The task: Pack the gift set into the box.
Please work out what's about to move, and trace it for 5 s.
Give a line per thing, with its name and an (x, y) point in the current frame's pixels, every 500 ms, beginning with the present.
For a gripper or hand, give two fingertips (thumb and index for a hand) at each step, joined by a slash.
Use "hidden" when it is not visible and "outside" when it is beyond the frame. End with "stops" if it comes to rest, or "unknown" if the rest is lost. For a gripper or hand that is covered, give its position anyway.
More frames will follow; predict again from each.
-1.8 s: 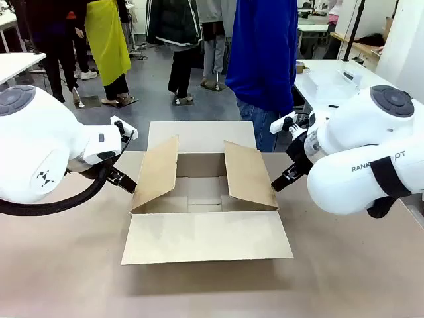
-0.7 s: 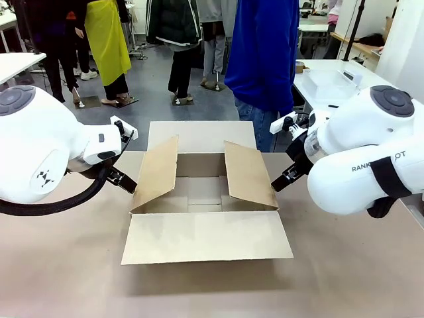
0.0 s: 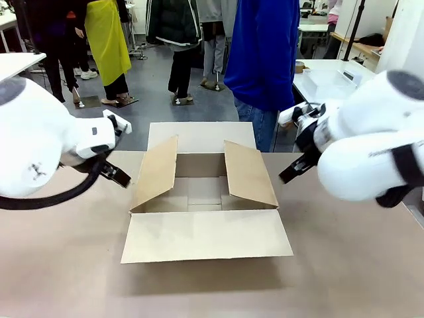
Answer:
black pen: hidden hidden (342, 108) (342, 108) hidden (346, 76) hidden hidden hidden hidden hidden
hand on the left: outside outside (315, 107)/(314, 112) (347, 106)/(359, 108) (348, 96)/(356, 99) (347, 76)/(350, 79) (342, 81)/(347, 83) (338, 85)/(344, 85) outside outside outside
robot's left gripper: (127, 185)/(103, 171) (87, 129)/(61, 131) outside outside outside (61, 136)/(48, 157) (100, 147)/(82, 164) (94, 142)/(77, 160) (124, 139)/(101, 152) (194, 154)/(162, 163) (176, 155)/(140, 161)
robot's right gripper: (306, 164)/(283, 179) (373, 141)/(350, 131) outside outside outside (375, 155)/(354, 133) (297, 169)/(272, 152) (268, 163)/(244, 146) (270, 161)/(246, 144) stops

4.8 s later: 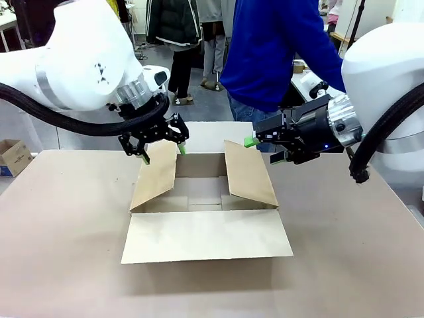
robot's left gripper: (186, 152)/(153, 161) (176, 156)/(140, 158) (189, 158)/(156, 159) (179, 165)/(146, 160) (155, 155)/(119, 150) (116, 157)/(78, 159) (106, 170)/(75, 183) stops
robot's right gripper: (270, 161)/(247, 144) (271, 161)/(247, 144) (271, 161)/(247, 144) (271, 161)/(247, 144) (271, 161)/(247, 144) (271, 161)/(247, 144) (271, 161)/(247, 144) (271, 161)/(247, 144) (246, 174)/(214, 166) (250, 144)/(215, 145) (243, 161)/(211, 164)

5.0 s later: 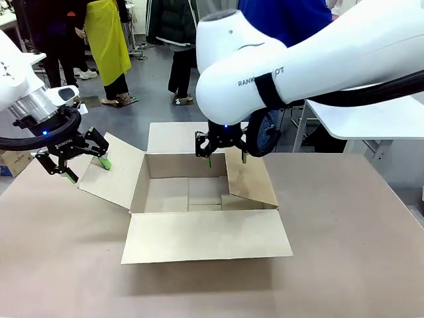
white plastic basket: hidden hidden hidden hidden (326, 76) (315, 65) (303, 67) (283, 76) (265, 80) (242, 89) (218, 113)
gray CAMPUS pencil case: hidden hidden hidden hidden hidden hidden (300, 61) (278, 69) (258, 71) (238, 78) (220, 101)
white power strip: hidden hidden hidden hidden hidden (326, 64) (315, 65) (294, 74) (274, 79) (252, 89) (230, 114)
hand on the left: outside outside outside outside outside (310, 59)/(317, 66) (286, 58)/(294, 65) (252, 64)/(259, 74) (226, 66)/(230, 76) (198, 70)/(196, 80) (168, 89)/(161, 100)
hand on the right: outside outside outside outside outside (306, 50)/(313, 51) (311, 50)/(318, 53) (301, 60)/(308, 63) (288, 65)/(295, 68) (275, 73)/(281, 79) (263, 94)/(270, 105)
robot's right gripper: (243, 161)/(211, 164) (253, 161)/(222, 167) (264, 149)/(233, 158) (289, 140)/(255, 147) (326, 146)/(291, 143) (330, 157)/(297, 150) (330, 154)/(296, 147) stops

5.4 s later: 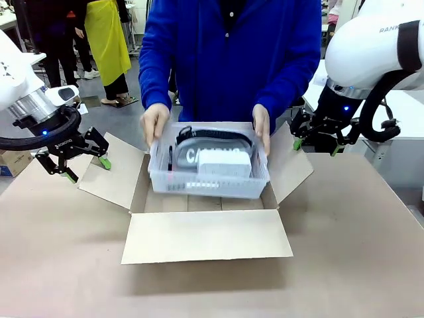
brown cardboard box: (203, 192) (203, 192) (202, 192) (198, 193) (198, 193) (198, 193) (199, 194) (205, 197) (205, 205) (205, 197) (201, 197)
white plastic basket: (209, 161) (203, 188) (203, 188) (203, 188) (203, 188) (203, 188) (203, 188) (203, 188) (203, 188) hidden hidden
gray CAMPUS pencil case: (213, 148) (207, 182) (207, 182) (207, 182) (207, 182) (207, 182) (207, 182) (207, 182) (207, 182) hidden hidden
black pen: (170, 161) (167, 195) (167, 195) (167, 195) (167, 195) (167, 195) (167, 195) (167, 195) hidden hidden hidden
white power strip: (224, 164) (218, 197) (218, 197) (218, 197) (218, 197) (218, 197) (218, 197) (218, 197) (218, 197) hidden hidden
hand on the left: (158, 136)/(150, 146) (163, 173)/(144, 189) (186, 111)/(185, 122) outside outside outside (127, 139)/(131, 145) (143, 156)/(142, 166) (109, 166)/(131, 188) (141, 195)/(141, 213) (154, 187)/(138, 211)
hand on the right: (259, 134)/(267, 154) (251, 166)/(258, 184) (245, 111)/(232, 126) (256, 144)/(259, 150) (258, 146)/(262, 150) (265, 144)/(269, 150) (285, 138)/(285, 147) (248, 152)/(259, 161) (242, 155)/(271, 168) (240, 155)/(254, 154) (205, 158)/(219, 158)
robot's left gripper: (107, 168)/(77, 181) (107, 168)/(77, 181) (107, 168)/(77, 181) (21, 130)/(14, 157) outside outside stops
robot's right gripper: (331, 154)/(297, 147) (331, 154)/(297, 147) (331, 154)/(297, 147) (398, 126)/(376, 94) (421, 143)/(411, 103) outside/(415, 92) stops

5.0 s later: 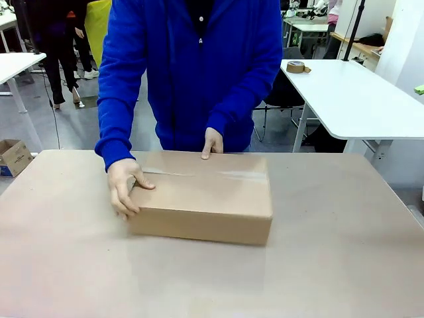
hand on the left: (154, 187)/(138, 211) (178, 150)/(156, 161) (182, 147)/(160, 164) stops
hand on the right: (205, 158)/(219, 158) (235, 176)/(253, 187) (235, 165)/(251, 181) (234, 152)/(248, 170) stops
robot's left gripper: outside outside outside (14, 127)/(23, 149) (106, 155)/(118, 154) (129, 151)/(144, 142) (127, 147)/(149, 121) (133, 159)/(151, 136) (165, 190)/(175, 164) (174, 196)/(183, 170) (173, 196)/(180, 173)
robot's right gripper: outside/(415, 94) outside/(415, 94) outside/(415, 94) (390, 133)/(371, 105) (281, 138)/(263, 135) (253, 132)/(242, 136) (235, 139)/(240, 151) (226, 144)/(235, 164) (220, 164)/(227, 186) (223, 166)/(227, 186) (224, 169)/(227, 188)

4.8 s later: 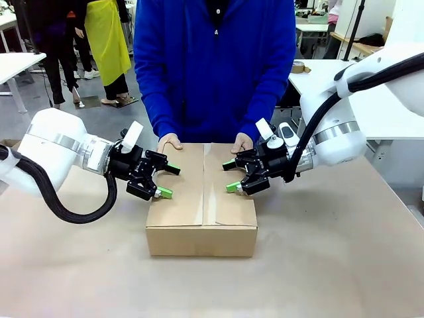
brown tape roll: (296, 67) (296, 67) (296, 67) (296, 67) (296, 67) (306, 62) (306, 59) (263, 67) (225, 79) (221, 93) (216, 108)
hand on the left: (182, 147)/(159, 166) (182, 147)/(159, 166) (178, 146)/(161, 156) (216, 142)/(212, 154) outside outside (279, 99)/(274, 106) (265, 68)/(265, 75) (213, 84)/(215, 89) (207, 111)/(204, 117) (203, 173)/(198, 178)
hand on the right: (234, 152)/(248, 170) (234, 152)/(248, 170) (236, 148)/(247, 157) (248, 144)/(252, 147) (279, 87)/(280, 93) (294, 67)/(302, 69) (302, 53)/(313, 53) (268, 63)/(274, 68) (227, 70)/(227, 78) (222, 79)/(228, 91) (214, 93)/(225, 105)

